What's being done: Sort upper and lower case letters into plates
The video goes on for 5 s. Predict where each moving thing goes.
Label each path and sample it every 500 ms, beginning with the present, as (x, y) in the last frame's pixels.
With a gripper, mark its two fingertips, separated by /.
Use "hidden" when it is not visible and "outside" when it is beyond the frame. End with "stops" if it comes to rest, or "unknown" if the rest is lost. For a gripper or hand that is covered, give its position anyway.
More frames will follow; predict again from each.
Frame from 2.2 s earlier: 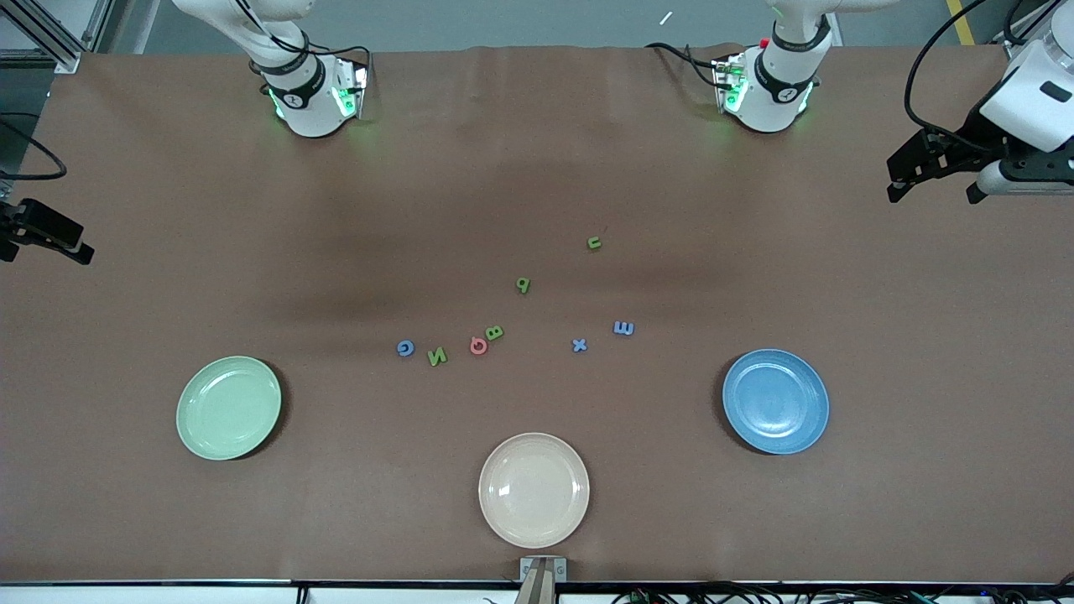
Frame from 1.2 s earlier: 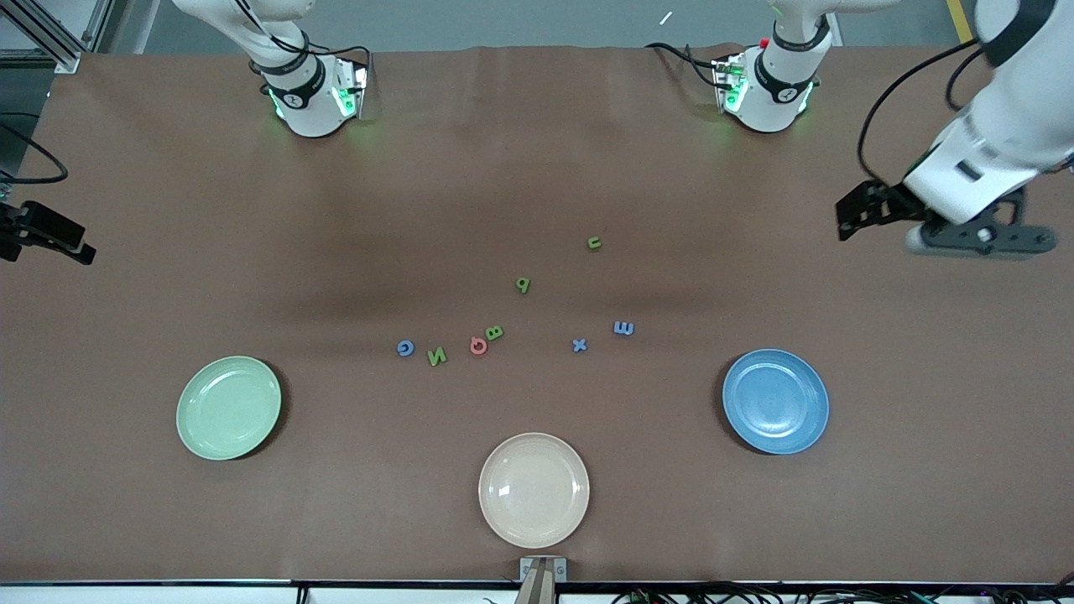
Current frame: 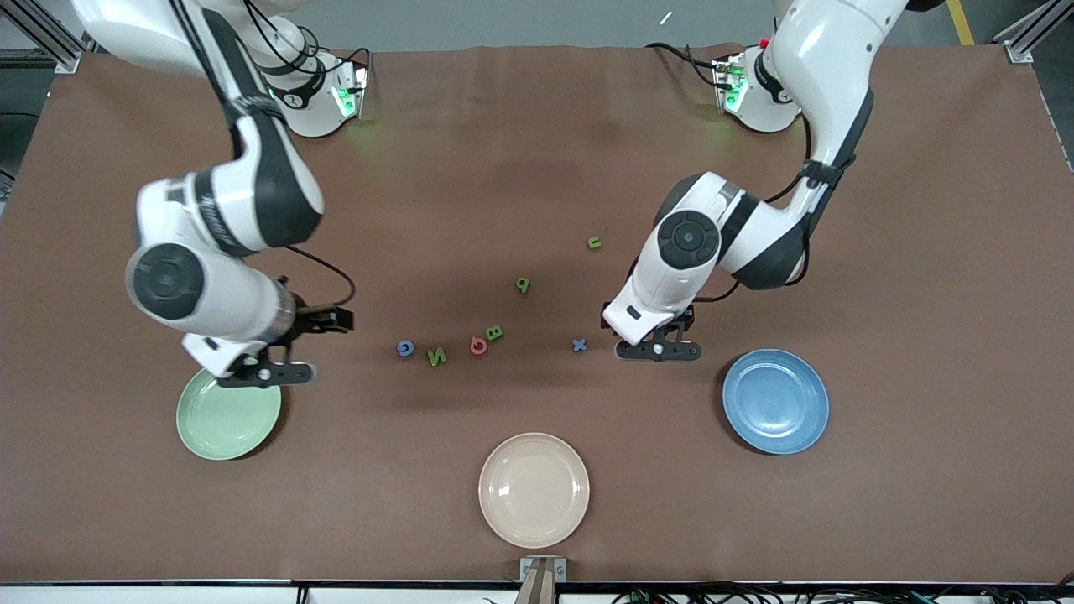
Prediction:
blue letter G: (404, 347) hidden hidden (404, 347) (404, 347) (404, 347) hidden hidden hidden (247, 411) (247, 411)
robot's left gripper: (617, 330)/(661, 331) (616, 330)/(649, 331) (609, 330)/(638, 332) (615, 328)/(633, 329) (654, 361)/(673, 360) (759, 395)/(780, 392) (747, 394)/(787, 389) (651, 380)/(693, 374) (569, 356)/(597, 352) stops
robot's right gripper: (288, 330)/(343, 327) (357, 350)/(403, 349) (379, 344)/(422, 343) (393, 340)/(434, 339) (389, 348)/(428, 347) (392, 349)/(424, 349) (396, 351)/(412, 351) (356, 369)/(372, 369) (223, 412)/(242, 407) (231, 416)/(266, 407) (311, 404)/(344, 396)

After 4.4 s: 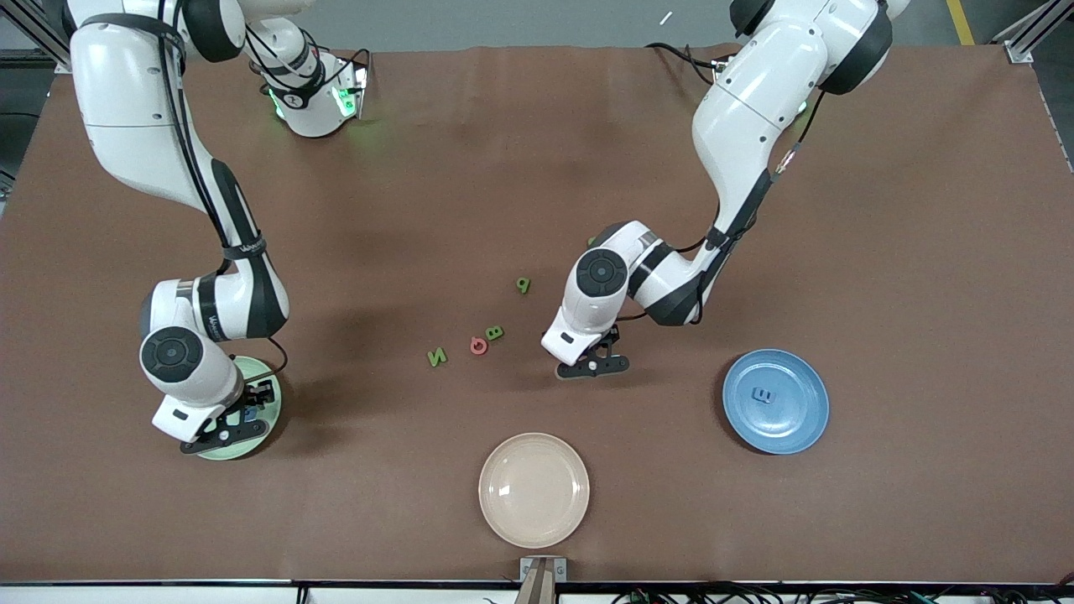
green letter N: (436, 356) (436, 356) (436, 356) (436, 356) (436, 356) hidden hidden hidden (257, 418) (228, 419) hidden
robot's left gripper: (563, 353)/(588, 349) (570, 350)/(593, 347) (580, 350)/(592, 348) (686, 388)/(699, 385) (766, 394)/(780, 390) (735, 384)/(778, 377) (666, 364)/(707, 354) (605, 337)/(646, 325) (583, 327)/(622, 315) (535, 301)/(573, 290) (521, 300)/(556, 288)
robot's right gripper: (225, 415)/(258, 407) (290, 411)/(324, 404) (367, 386)/(403, 373) (410, 371)/(444, 354) (415, 371)/(448, 355) (418, 371)/(449, 356) (429, 365)/(443, 360) (369, 399)/(385, 394) (245, 425)/(262, 417) (216, 425)/(247, 409) (285, 411)/(318, 394)

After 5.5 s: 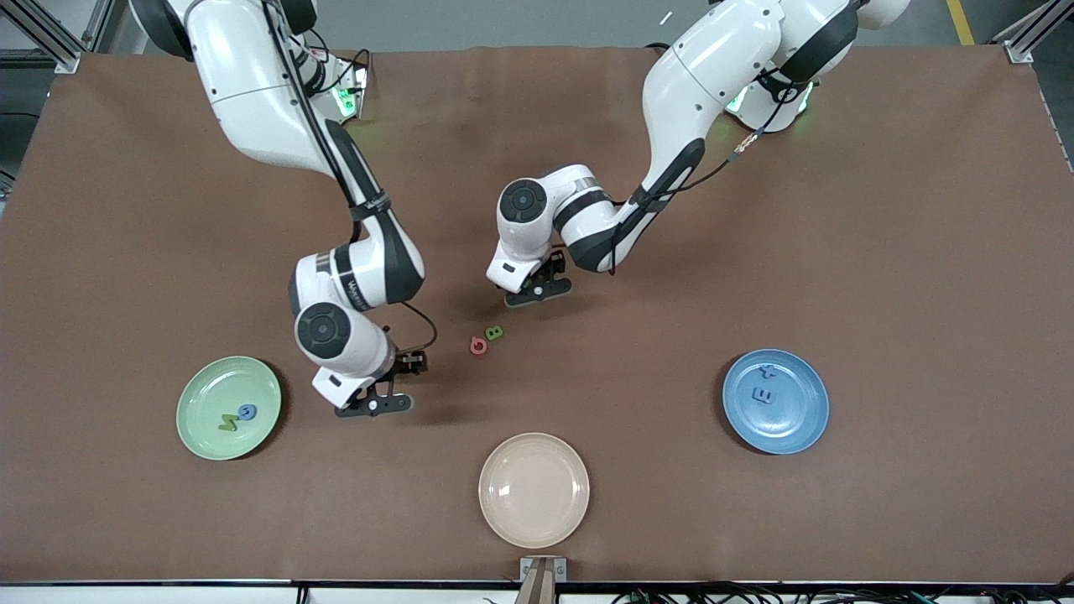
robot's left gripper: (514, 285)/(544, 277) (517, 287)/(538, 282) (520, 288)/(533, 285) (563, 315)/(575, 310) (656, 370)/(671, 365) (753, 394)/(768, 390) (763, 397)/(797, 390) (768, 403)/(818, 392) (746, 387)/(799, 379) (702, 358)/(755, 355) (675, 339)/(724, 335)
robot's right gripper: (382, 374)/(416, 370) (431, 348)/(461, 359) (449, 340)/(477, 354) (449, 341)/(477, 355) (462, 343)/(489, 357) (468, 341)/(496, 354) (471, 340)/(495, 352) (476, 343)/(490, 350) (419, 365)/(435, 370) (306, 394)/(325, 392) (225, 411)/(244, 403)

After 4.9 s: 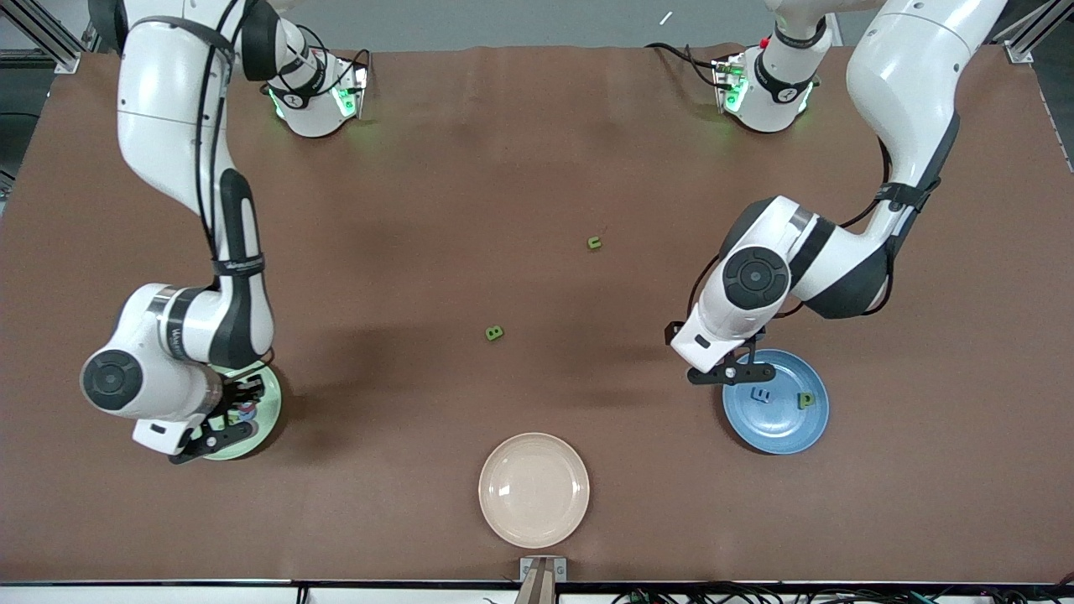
robot's left gripper: (682, 342)/(732, 338) (651, 319)/(698, 315) (627, 293)/(671, 292) (582, 254)/(622, 252) (578, 247)/(606, 245) (579, 248)/(603, 243) (584, 245)/(603, 240) (589, 244)/(602, 240) (612, 293)/(624, 288) (655, 337)/(667, 332) (698, 359)/(712, 355)
robot's right gripper: (236, 406)/(254, 399) (232, 417)/(266, 401) (324, 386)/(358, 380) (427, 334)/(458, 345) (476, 316)/(501, 334) (487, 313)/(511, 331) (483, 321)/(506, 339) (481, 322)/(501, 337) (484, 327)/(494, 334) (438, 344)/(450, 350) (332, 373)/(345, 374)

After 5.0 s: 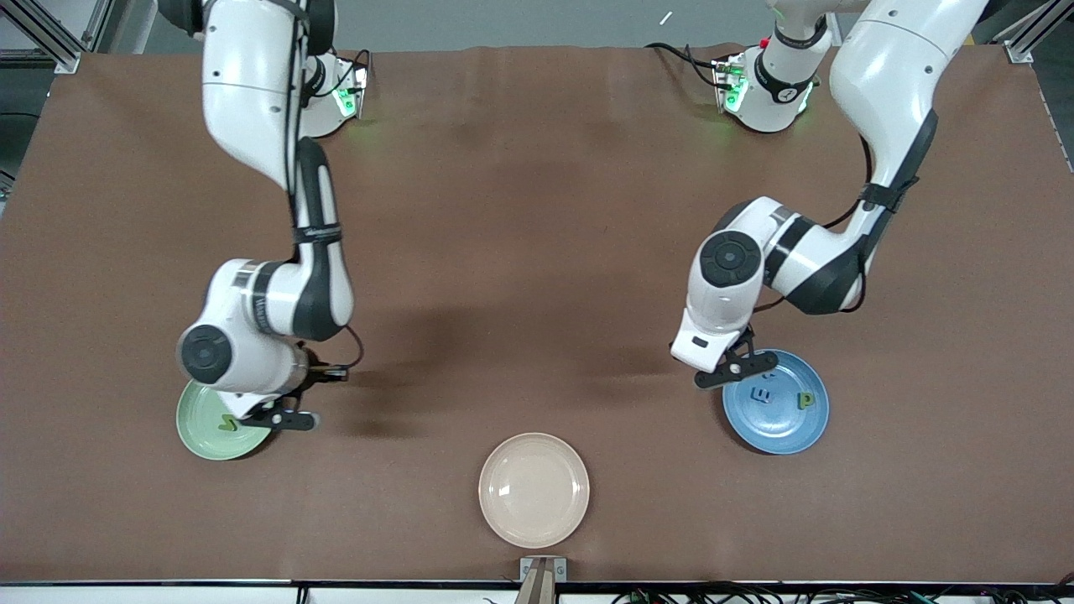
robot's left gripper: (699, 359)/(713, 355) (761, 378)/(776, 375) (807, 388)/(822, 386) (808, 385)/(823, 384) (781, 401)/(812, 399) (841, 381)/(904, 371) (907, 308)/(979, 293) (915, 243)/(992, 232) (915, 216)/(987, 207) stops
robot's right gripper: (329, 373)/(343, 374) (220, 386)/(233, 383) (193, 405)/(231, 396) (152, 418)/(207, 402) (112, 387)/(174, 372) (116, 320)/(182, 309) (62, 268)/(134, 260) (31, 235)/(105, 230) (11, 226)/(87, 222) stops

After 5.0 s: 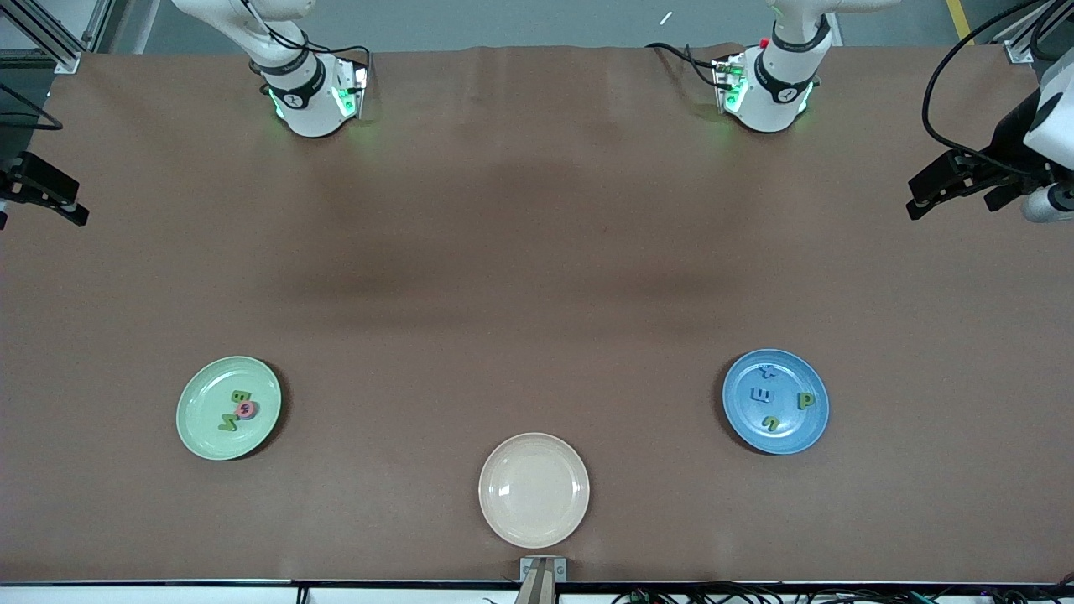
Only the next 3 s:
robot's left gripper: (911, 216)/(983, 207) (912, 216)/(984, 207) (911, 216)/(983, 207) (911, 217)/(983, 208) (910, 226)/(981, 217) (910, 226)/(981, 217) (909, 241)/(978, 231)

